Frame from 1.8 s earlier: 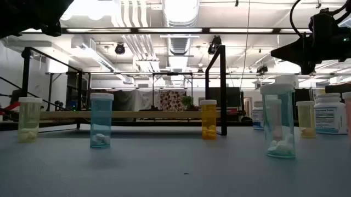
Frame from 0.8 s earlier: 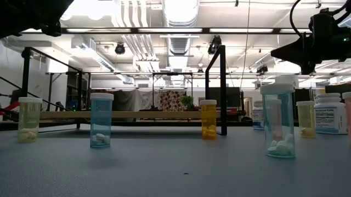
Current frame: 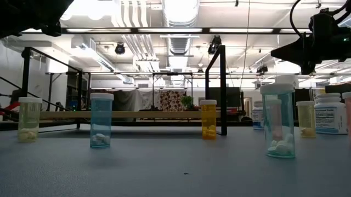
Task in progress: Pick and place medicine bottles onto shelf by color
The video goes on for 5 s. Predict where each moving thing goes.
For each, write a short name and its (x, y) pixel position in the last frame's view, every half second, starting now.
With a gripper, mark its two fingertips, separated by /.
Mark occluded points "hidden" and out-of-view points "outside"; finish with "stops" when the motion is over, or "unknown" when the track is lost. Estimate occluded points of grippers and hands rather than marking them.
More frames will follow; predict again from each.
robot's left gripper: (76, 3)/(76, 3) (76, 3)/(76, 3) outside outside outside outside outside (126, 36)/(126, 28) (110, 75)/(103, 64) (108, 92)/(99, 87) (107, 100)/(100, 97)
robot's right gripper: (269, 65)/(269, 65) (269, 65)/(269, 65) (269, 65)/(269, 65) (269, 64)/(269, 65) (269, 64)/(269, 64) (271, 26)/(271, 26) (274, 20)/(274, 20) (272, 28)/(272, 28) (272, 32)/(272, 32) stops

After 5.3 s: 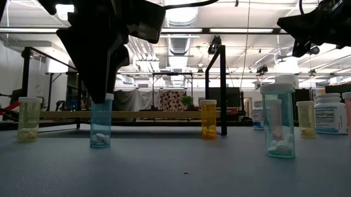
blue pill bottle: (101, 120) (101, 120) (111, 95) (131, 64) (130, 81) (112, 95) (110, 96) (108, 97) stops
robot's left gripper: (106, 99)/(100, 97) (102, 99)/(98, 97) (111, 74)/(107, 69) (130, 54)/(132, 51) (123, 72)/(125, 70) (107, 85)/(108, 83) (106, 86)/(107, 84) (105, 86)/(107, 84) (103, 84)/(104, 81) (148, 40)/(147, 31) outside
robot's right gripper: (271, 35)/(271, 35) (271, 35)/(271, 35) (271, 36)/(271, 36) (271, 36)/(271, 36) (271, 39)/(271, 39) (271, 40)/(271, 40) (271, 40)/(271, 40) (271, 40)/(271, 40) (271, 40)/(271, 40) (269, 44)/(269, 44) (266, 24)/(266, 24)

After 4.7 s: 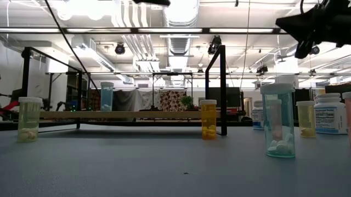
pale yellow pill bottle: (307, 119) (307, 119) (307, 119) (307, 119) (307, 119) (307, 119) (307, 119) (307, 119) (307, 119) (307, 112) (274, 67)
robot's left gripper: (168, 3)/outside outside outside stops
robot's right gripper: (269, 33)/(269, 33) (258, 16)/(258, 16) (238, 21)/(238, 21) (270, 44)/(270, 44) (298, 71)/(296, 72) (313, 91)/(298, 93) (313, 105)/(298, 105) (313, 110)/(299, 109) (311, 110)/(301, 110) (311, 107)/(305, 107) (287, 35)/(283, 39)

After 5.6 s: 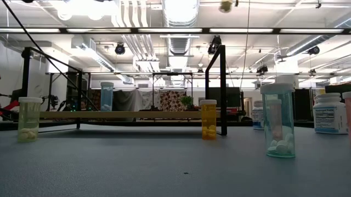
pale yellow pill bottle: (226, 3) (185, 9) (170, 45) (166, 63) (175, 89) (180, 96) stops
robot's right gripper: outside (186, 0)/(187, 6) (170, 38)/(172, 41) (167, 55)/(168, 58) (177, 85)/(178, 87) (180, 89)/(180, 91) (180, 80)/(180, 83) (183, 34)/(184, 41) (228, 36)/(236, 39) (255, 62)/(267, 62) (253, 92)/(270, 93)

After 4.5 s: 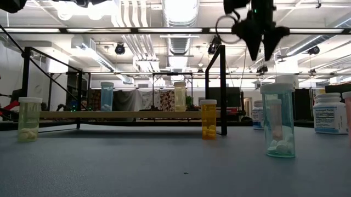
white melatonin bottle: (261, 115) (261, 115) (261, 115) (261, 115) (257, 103) (253, 92) (229, 55) (204, 19) (171, 32) (155, 60) (146, 77)
robot's right gripper: (255, 62)/(267, 62) (253, 92)/(270, 93) (252, 108)/(269, 109) (251, 110)/(264, 110) (254, 109)/(263, 110) (247, 85)/(255, 87) (234, 38)/(240, 42) (202, 10)/(206, 17) (171, 22)/(173, 29) (155, 51)/(156, 57) (148, 69)/(147, 73)

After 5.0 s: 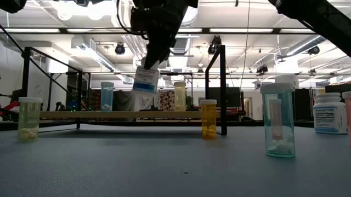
white melatonin bottle: (146, 77) (144, 84) (142, 91) stops
robot's right gripper: (148, 69)/(147, 73) (142, 75)/(143, 80) (143, 81)/(144, 84) (143, 83)/(144, 87) (143, 72)/(144, 78) (158, 69)/(158, 71) (158, 82)/(158, 82) (157, 81)/(157, 81) (157, 81)/(157, 81) (156, 80)/(156, 80) (161, 67)/(161, 67)

